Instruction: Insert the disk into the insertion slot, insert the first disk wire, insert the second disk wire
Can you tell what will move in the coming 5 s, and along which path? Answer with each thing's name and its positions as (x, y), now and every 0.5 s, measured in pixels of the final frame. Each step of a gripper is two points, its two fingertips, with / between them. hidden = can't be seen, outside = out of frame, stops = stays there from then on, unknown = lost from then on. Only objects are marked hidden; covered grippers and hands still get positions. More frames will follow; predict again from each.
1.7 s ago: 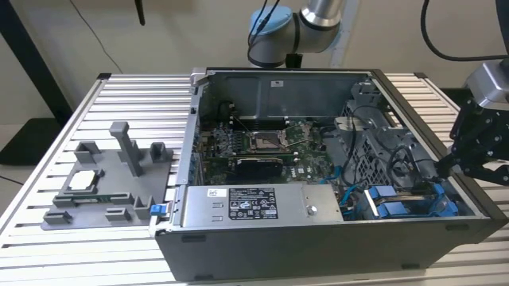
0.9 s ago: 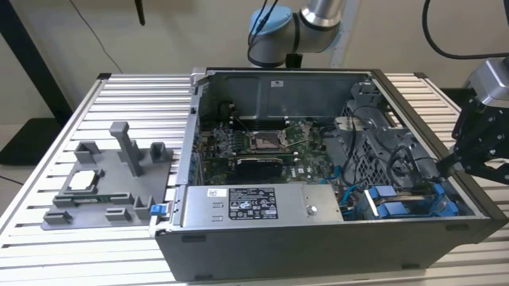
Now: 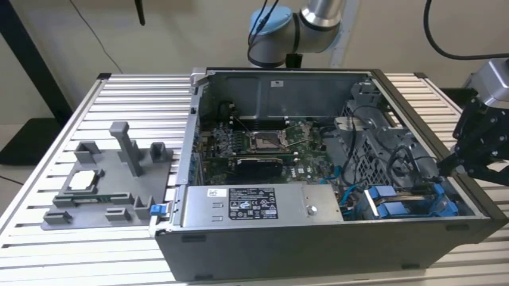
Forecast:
gripper: (445, 169)/(445, 169) (443, 168)/(443, 168) (441, 168)/(441, 168) (439, 140)/(458, 191) (439, 140)/(458, 191) (440, 140)/(459, 191) (440, 140)/(459, 192) (439, 140)/(459, 192) (439, 141)/(458, 192) (440, 169)/(440, 169) (440, 169)/(440, 169)

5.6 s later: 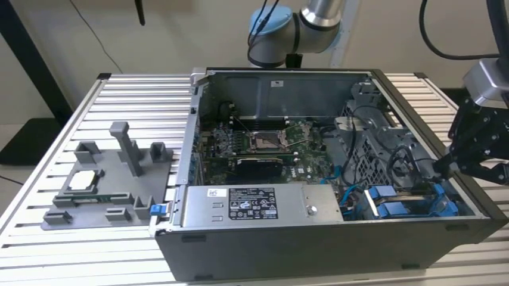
gripper: (440, 168)/(440, 168) (441, 167)/(441, 167) (441, 140)/(460, 193) (443, 142)/(462, 195) (448, 146)/(468, 200) (448, 140)/(464, 194) (448, 134)/(459, 187) (449, 136)/(458, 190) (446, 168)/(446, 168) (446, 168)/(446, 168) (447, 163)/(447, 163)

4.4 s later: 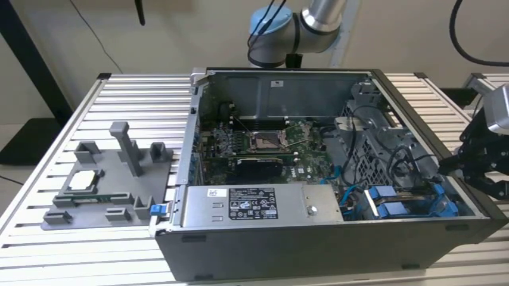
black disk cable with connector: (409, 164) (410, 161) (409, 158) (406, 157) (402, 156) (398, 155) (394, 155) (390, 154) (387, 154) (386, 156) (386, 159)
gripper: (445, 168)/(445, 168) (447, 165)/(447, 165) (445, 160)/(445, 160) (439, 158)/(439, 158) (432, 157)/(432, 157) (427, 155)/(427, 155) (419, 154)/(419, 154) (407, 155)/(407, 155) (402, 156)/(402, 156) (403, 161)/(403, 161) (405, 170)/(405, 170)

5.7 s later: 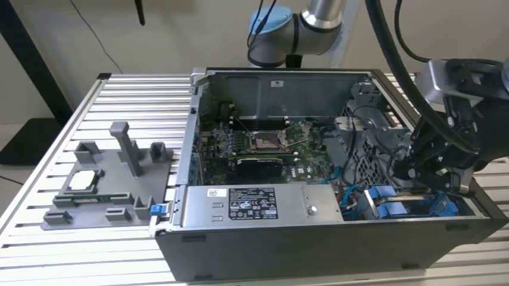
gripper: (402, 172)/(402, 172) (403, 176)/(403, 176) (406, 178)/(406, 178) (409, 180)/(409, 180) (408, 180)/(408, 180) (413, 185)/(413, 185) stops

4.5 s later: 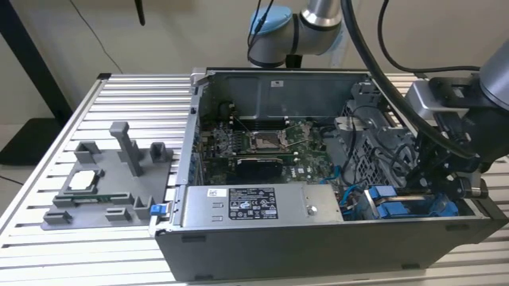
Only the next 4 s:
gripper: (414, 182)/(414, 182) (414, 182)/(414, 182) (414, 183)/(414, 183) (413, 183)/(413, 183) (413, 184)/(413, 184) (406, 158)/(426, 209) (410, 152)/(431, 204) (417, 142)/(440, 194) (424, 131)/(449, 183)

